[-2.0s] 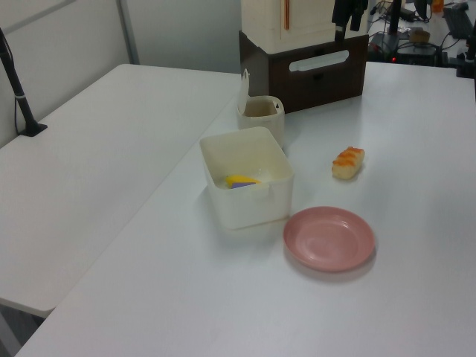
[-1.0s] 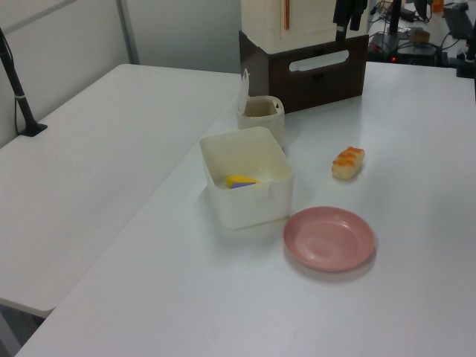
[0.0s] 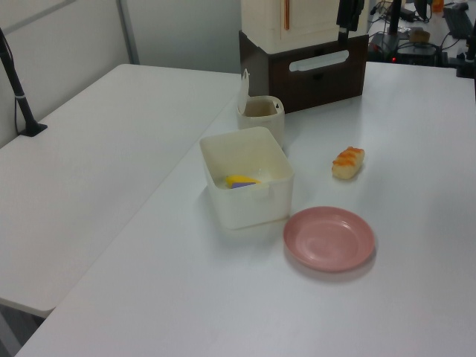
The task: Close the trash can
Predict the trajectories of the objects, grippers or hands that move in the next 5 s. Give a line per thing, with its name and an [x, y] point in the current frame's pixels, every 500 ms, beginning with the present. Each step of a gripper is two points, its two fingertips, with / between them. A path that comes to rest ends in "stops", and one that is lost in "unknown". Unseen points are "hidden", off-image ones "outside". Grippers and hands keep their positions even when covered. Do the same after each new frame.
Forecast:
gripper: [351, 32]/[342, 43] [351, 33]/[342, 44] [351, 33]/[342, 44] [345, 34]/[337, 44] [318, 58]/[318, 58] [291, 52]/[291, 52] [268, 54]/[268, 54] [252, 55]/[252, 55] [237, 65]/[236, 65] [237, 67]/[237, 67] [242, 76]/[241, 76]

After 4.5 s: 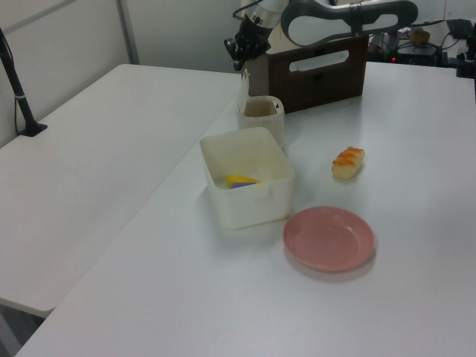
white trash can lid: [244, 93] [245, 93] [248, 94] [255, 99] [258, 103] stops
gripper: [237, 67]/[237, 67] [242, 76]/[241, 76] [252, 76]/[252, 76] [262, 88]/[261, 88] [267, 92]/[267, 92] [272, 97]/[272, 97] [274, 99]/[274, 99] [276, 101]/[276, 101] [278, 102]/[278, 102] [275, 93]/[275, 93] [287, 54]/[287, 54]

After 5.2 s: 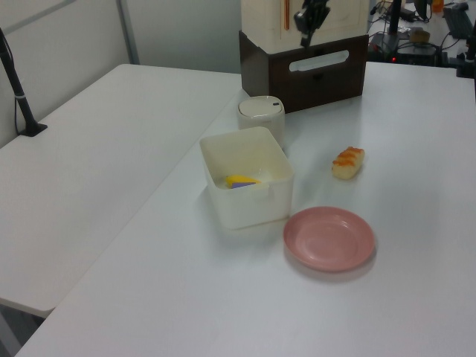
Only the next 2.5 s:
gripper: [305, 47]/[305, 47] [328, 50]/[328, 50] [337, 41]/[335, 44] [344, 34]/[335, 44] [351, 29]/[343, 38] [355, 30]/[343, 39]

